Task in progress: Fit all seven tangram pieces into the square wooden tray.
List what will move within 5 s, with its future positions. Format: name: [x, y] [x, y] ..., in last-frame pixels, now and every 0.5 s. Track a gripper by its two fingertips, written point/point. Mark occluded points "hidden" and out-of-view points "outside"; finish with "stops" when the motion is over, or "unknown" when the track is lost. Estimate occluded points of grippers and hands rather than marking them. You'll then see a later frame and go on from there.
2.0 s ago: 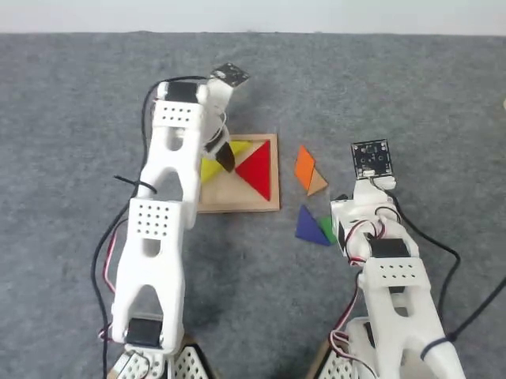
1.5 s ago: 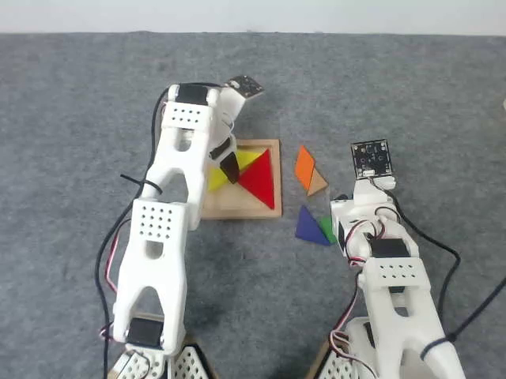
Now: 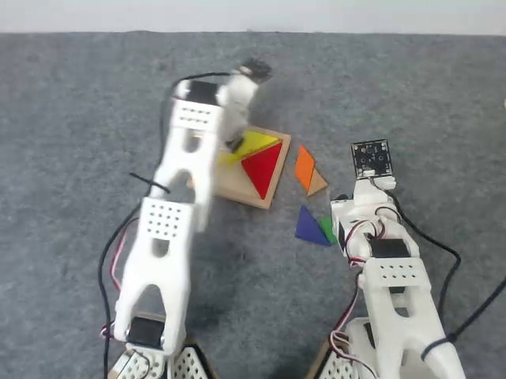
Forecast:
square wooden tray: [241, 164] [241, 165] [242, 165] [242, 165] [242, 165] [242, 165] [236, 190] [229, 221] [227, 231] stops
large red triangle: [263, 167] [264, 168] [264, 168] [265, 168] [265, 168] [265, 168] [258, 196] [252, 230] [251, 241] stops
large yellow triangle: [246, 147] [246, 147] [246, 147] [247, 147] [247, 147] [247, 147] [243, 171] [240, 203] [240, 213] stops
left gripper: [234, 152]/[217, 151] [223, 167]/[205, 160] [213, 182]/[194, 170] [206, 190]/[188, 176] [207, 188]/[191, 178] [207, 185]/[196, 179] [194, 200]/[186, 194] [192, 223]/[172, 214] [177, 231]/[143, 226] [144, 230]/[103, 237] [63, 211]/[27, 232]
right gripper: [340, 197]/[362, 197] [340, 197]/[362, 197] [340, 197]/[362, 197] [340, 197]/[362, 197] [340, 197]/[362, 197] [340, 197]/[362, 197] [340, 197]/[362, 197] [337, 199]/[359, 199] [308, 205]/[328, 200] [263, 213]/[280, 199] [243, 231]/[252, 213]

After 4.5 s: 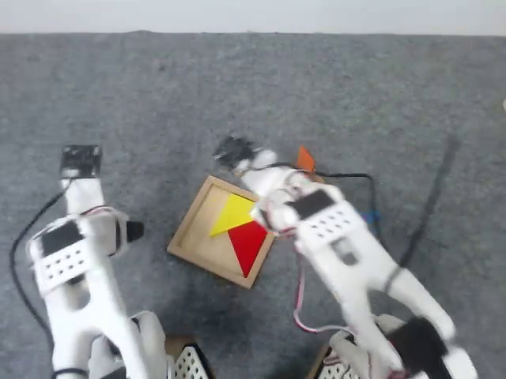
square wooden tray: [227, 231] [227, 231] [227, 231] [227, 231] [227, 231] [227, 231] [225, 227] [227, 212] [227, 212] [227, 212] [229, 201]
large red triangle: [251, 241] [249, 240] [248, 239] [247, 237] [251, 238] [250, 241] [244, 239] [241, 229] [241, 229] [241, 229] [243, 218]
large yellow triangle: [240, 213] [238, 213] [232, 212] [226, 212] [223, 212] [223, 212] [219, 203] [224, 186] [224, 186] [224, 186] [226, 181]
left gripper: [144, 230]/[103, 237] [63, 211]/[27, 232] [44, 207]/[10, 231] stops
right gripper: [263, 213]/[280, 199] [243, 231]/[252, 213] [236, 232]/[243, 214] [232, 228]/[240, 211] [244, 235]/[251, 216] [235, 229]/[242, 211] [217, 220]/[225, 201] [237, 196]/[248, 178] [232, 201]/[242, 182] [229, 208]/[235, 186] [252, 182]/[262, 164]

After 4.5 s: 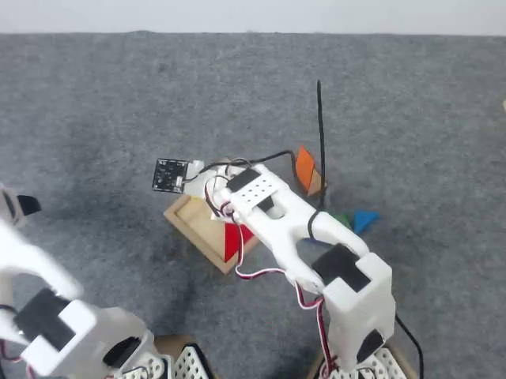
square wooden tray: [227, 212] [229, 201] [231, 192] [231, 192] [231, 192] [243, 171] [255, 153] [262, 146] [270, 139] stops
large red triangle: [241, 229] [243, 218] [244, 208] [244, 208] [244, 208] [249, 187] [254, 169] [260, 163] [265, 156] stops
large yellow triangle: [224, 186] [226, 181] [229, 178] [229, 178] [225, 177] [251, 148] [277, 124] [304, 118] [331, 113] [337, 111] [337, 111]
orange parallelogram: [304, 167] hidden hidden [304, 167] [304, 167] [306, 167] [309, 166] [314, 166] [319, 165] stops
left gripper: [41, 208]/[6, 231] [41, 208]/[6, 231] [41, 208]/[6, 231] [41, 208]/[6, 231] [43, 209]/[8, 233] [43, 209]/[8, 233] [53, 203]/[18, 226] [106, 174]/[66, 189] [158, 144]/[115, 153] [242, 137]/[203, 135] [248, 143]/[225, 139]
right gripper: [229, 208]/[235, 186] [252, 182]/[262, 164] [266, 163]/[279, 147] [229, 196]/[236, 173] [225, 192]/[231, 169] [247, 164]/[257, 147] [275, 140]/[288, 127] [323, 127]/[340, 117] [371, 115]/[393, 108] [372, 159]/[394, 153] [362, 186]/[384, 179]

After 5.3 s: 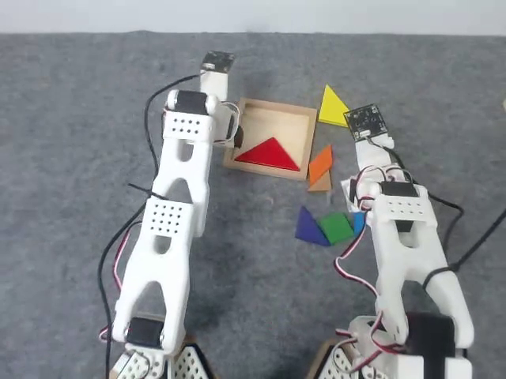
square wooden tray: [270, 139] [242, 153] [208, 189] [202, 207] stops
large red triangle: [269, 156] [235, 171] [206, 210] [204, 227] stops
large yellow triangle: [337, 111] [337, 111] [337, 111] [337, 111] [337, 111] [337, 111] [336, 113] [335, 115] [335, 117] [339, 124] [344, 137]
left gripper: [239, 148]/[226, 144] [208, 160]/[200, 157] [169, 198]/[161, 194] [166, 196]/[141, 191] [147, 183]/[112, 188] [140, 182]/[105, 189] [139, 184]/[105, 191] [139, 186]/[106, 193] stops
right gripper: [356, 197]/[377, 190] [356, 197]/[377, 189] [354, 198]/[376, 191] [352, 198]/[373, 191] [349, 155]/[369, 146] [338, 132]/[358, 121] [335, 129]/[354, 118] [334, 130]/[352, 118] [350, 137]/[368, 124] [354, 141]/[372, 129] [341, 138]/[361, 130]

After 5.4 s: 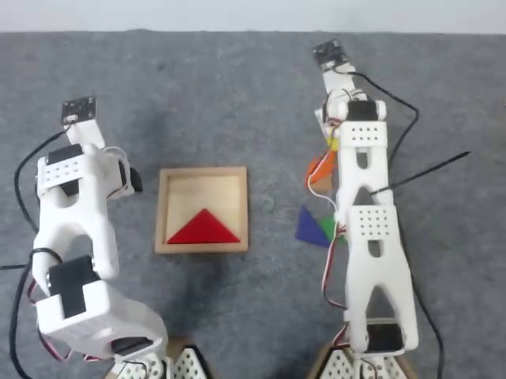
large yellow triangle: [349, 147] [364, 164] [364, 164] [364, 164] [368, 163] [367, 163] [366, 163] [361, 163] [347, 164] [332, 166] [326, 167]
orange parallelogram: [321, 167] [319, 171] [319, 171] [319, 171] [319, 171] [319, 171] [319, 171] [316, 170] [303, 168] [289, 167] [284, 166]
small tan triangle: [323, 183] [326, 187] [326, 187] [326, 187] [326, 187] [326, 187] [326, 187] [324, 187] [317, 186] [309, 186] [306, 186]
right gripper: [330, 137]/[352, 131] [358, 143]/[377, 132] [391, 146]/[410, 132] [379, 188]/[381, 160] [362, 186]/[364, 159] [370, 183]/[372, 156] [369, 182]/[371, 155] [364, 181]/[366, 155] [354, 180]/[358, 155] [344, 179]/[350, 155] [342, 179]/[352, 156]

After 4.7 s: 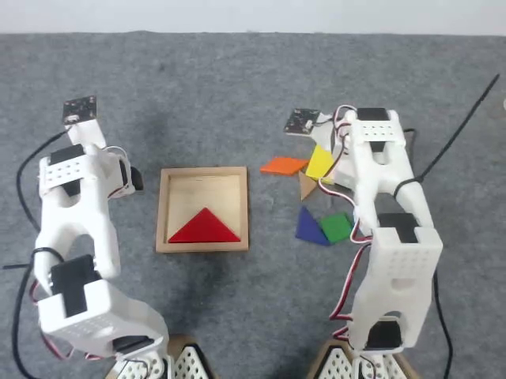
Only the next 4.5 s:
small tan triangle: [306, 186] [306, 186] [306, 186] [305, 186] [304, 187] [300, 192] [300, 193] [300, 193] [304, 202] [304, 202]
right gripper: [340, 179]/[346, 156] [336, 176]/[350, 158] [322, 170]/[342, 159] [312, 168]/[335, 160] [305, 170]/[328, 162] [294, 177]/[318, 168] [296, 178]/[318, 168] [300, 178]/[322, 168] [304, 186]/[322, 172] [304, 185]/[322, 172]

